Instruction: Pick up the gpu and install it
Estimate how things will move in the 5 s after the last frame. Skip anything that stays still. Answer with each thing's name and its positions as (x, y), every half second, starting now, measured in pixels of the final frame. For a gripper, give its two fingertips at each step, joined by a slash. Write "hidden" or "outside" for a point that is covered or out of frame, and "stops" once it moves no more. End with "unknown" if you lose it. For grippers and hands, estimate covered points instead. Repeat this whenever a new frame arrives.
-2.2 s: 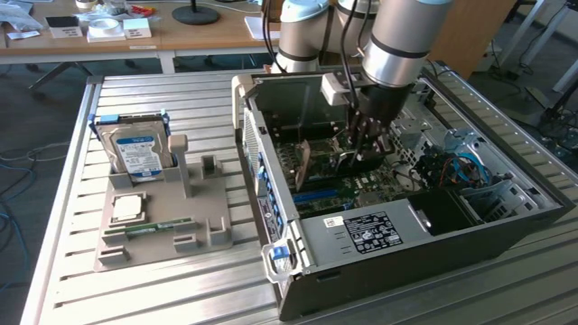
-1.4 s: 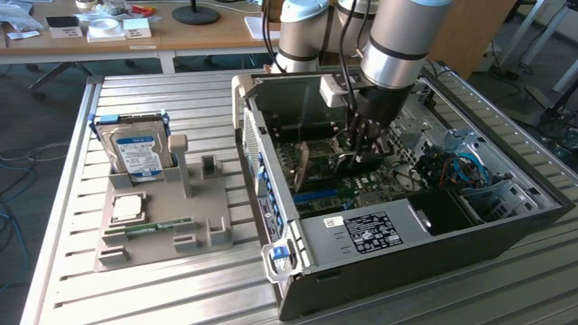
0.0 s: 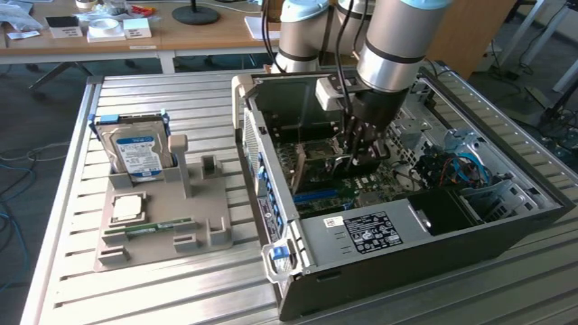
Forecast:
graphics card: (336, 164) (335, 165) (334, 166) (333, 168) (332, 168) (331, 169) (330, 170) (328, 171) stops
gripper: (348, 162)/(352, 169) (347, 164)/(350, 171) (346, 165)/(350, 172) (346, 165)/(349, 172) (344, 165)/(347, 173) (341, 166)/(344, 173) (341, 167)/(344, 174) stops

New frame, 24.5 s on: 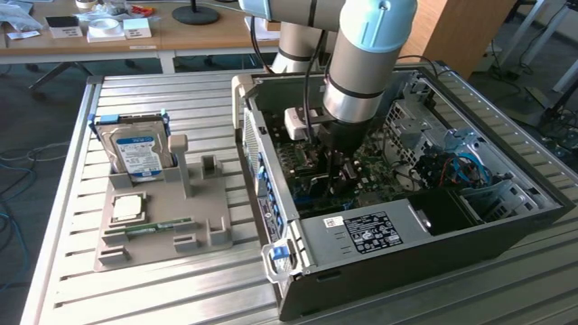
gripper: (321, 173)/(330, 196) (321, 172)/(331, 195) (322, 168)/(332, 191) (323, 164)/(333, 188) (324, 161)/(334, 185) (325, 157)/(335, 181) (326, 153)/(337, 177) (327, 148)/(339, 171) (329, 142)/(340, 166) (330, 137)/(342, 161) (331, 135)/(343, 159)

